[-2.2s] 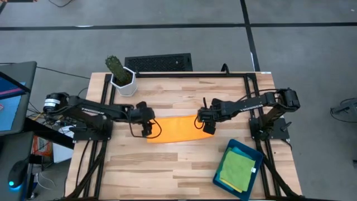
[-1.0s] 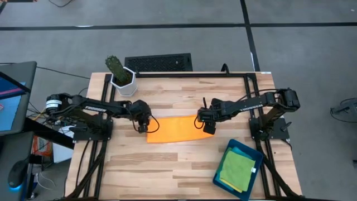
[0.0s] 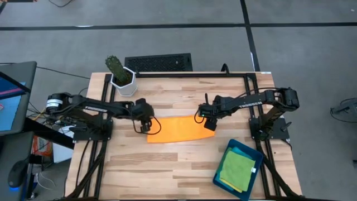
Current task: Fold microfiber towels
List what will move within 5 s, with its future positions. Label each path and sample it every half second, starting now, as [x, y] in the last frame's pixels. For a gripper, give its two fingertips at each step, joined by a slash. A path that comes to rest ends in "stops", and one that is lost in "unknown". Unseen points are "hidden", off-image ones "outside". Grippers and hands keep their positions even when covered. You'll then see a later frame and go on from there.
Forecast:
orange microfiber towel: [180, 128] [179, 128] [178, 127] [178, 127] [178, 127] [178, 127] [176, 127] [175, 126] stops
robot's left gripper: [152, 116]/[152, 118] [151, 118]/[152, 123] [151, 119]/[151, 119] [149, 119]/[149, 119] [149, 119]/[149, 119] [149, 118]/[149, 118] [146, 120]/[146, 120] [145, 121]/[145, 121] [144, 124]/[144, 124] [143, 123]/[144, 126] [143, 120]/[146, 128]
robot's right gripper: [210, 117]/[213, 110] [210, 117]/[213, 111] [210, 117]/[213, 110] [207, 117]/[209, 110] [208, 117]/[209, 114] [205, 114]/[205, 114] [204, 109]/[204, 108] [201, 107]/[201, 107] [201, 107]/[201, 106] [199, 105]/[202, 100] [198, 103]/[202, 97]

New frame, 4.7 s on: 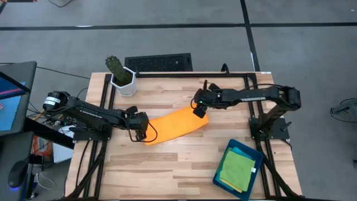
robot's left gripper: [143, 121]/[145, 126] [143, 120]/[146, 128] [152, 118]/[156, 126] [158, 133]/[159, 135] [152, 138]/[152, 140] [146, 135]/[146, 137] [144, 135]/[144, 136] [149, 134]/[149, 136] [151, 127]/[151, 128] stops
robot's right gripper: [198, 102]/[202, 96] [198, 106]/[202, 100] [196, 108]/[200, 103] [205, 118]/[205, 118] [206, 127]/[207, 127] [195, 129]/[195, 129] [198, 138]/[198, 138] [199, 128]/[199, 128] [197, 120]/[198, 120] [195, 117]/[196, 116] [197, 120]/[198, 119]

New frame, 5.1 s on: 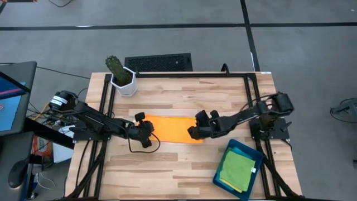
robot's left gripper: [153, 128]/[153, 129] [166, 138]/[166, 140] [179, 144]/[179, 146] [183, 144]/[183, 144] [182, 140]/[182, 140] [182, 142]/[182, 142] stops
robot's right gripper: [196, 119]/[197, 119] [197, 139]/[197, 139] [198, 140]/[198, 140] [198, 141]/[199, 141] [198, 141]/[198, 140] [200, 140]/[200, 140] [202, 147]/[203, 142] [203, 146]/[204, 141] [205, 144]/[205, 143] [204, 143]/[204, 143] [191, 140]/[191, 140]

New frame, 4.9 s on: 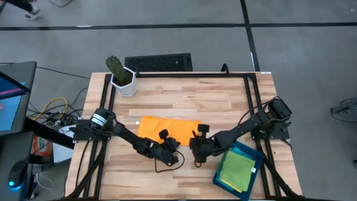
robot's left gripper: [179, 143]/[179, 143] [180, 144]/[180, 144] [181, 150]/[181, 150] [169, 146]/[169, 146] [165, 144]/[165, 144] [166, 144]/[166, 144] [166, 144]/[166, 144] [164, 144]/[164, 144] [172, 150]/[172, 150] [172, 146]/[172, 146] [170, 147]/[170, 147]
robot's right gripper: [194, 141]/[194, 141] [181, 140]/[181, 139] [176, 140]/[176, 140] [173, 142]/[173, 142] [171, 145]/[171, 144] [169, 143]/[169, 143] [169, 145]/[169, 143] [168, 145]/[168, 138] [181, 142]/[181, 135] [191, 143]/[191, 139] [180, 131]/[180, 127]

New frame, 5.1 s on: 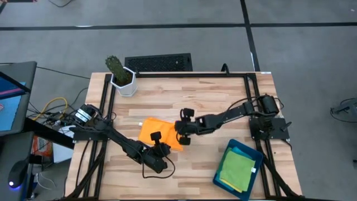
robot's left gripper: [170, 147]/[170, 147] [164, 140]/[164, 140] [174, 136]/[174, 136] [176, 134]/[176, 134] [172, 130]/[172, 130] [172, 130]/[172, 130] [176, 140]/[176, 140] [172, 143]/[172, 143] [172, 143]/[172, 143] [172, 143]/[172, 143] [172, 146]/[172, 146]
robot's right gripper: [178, 129]/[178, 124] [177, 140]/[178, 135] [178, 143]/[179, 139] [179, 146]/[180, 141] [181, 149]/[182, 145] [183, 151]/[184, 147] [182, 147]/[184, 142] [184, 149]/[185, 145] [182, 140]/[183, 136] [170, 130]/[171, 126] [171, 130]/[171, 126]

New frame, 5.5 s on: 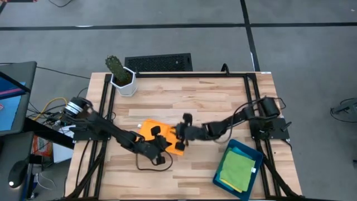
robot's left gripper: [172, 145]/[172, 145] [157, 142]/[157, 142] [144, 135]/[144, 135] [147, 141]/[147, 141] [139, 139]/[139, 139] [137, 138]/[137, 138] [137, 140]/[137, 140] [138, 140]/[138, 140] [134, 138]/[134, 138] [132, 142]/[137, 145] [134, 140]/[140, 143]
robot's right gripper: [171, 131]/[172, 127] [165, 149]/[166, 145] [165, 150]/[166, 146] [165, 150]/[166, 146] [165, 150]/[166, 146] [165, 149]/[166, 145] [165, 149]/[166, 145] [158, 148]/[158, 143] stops

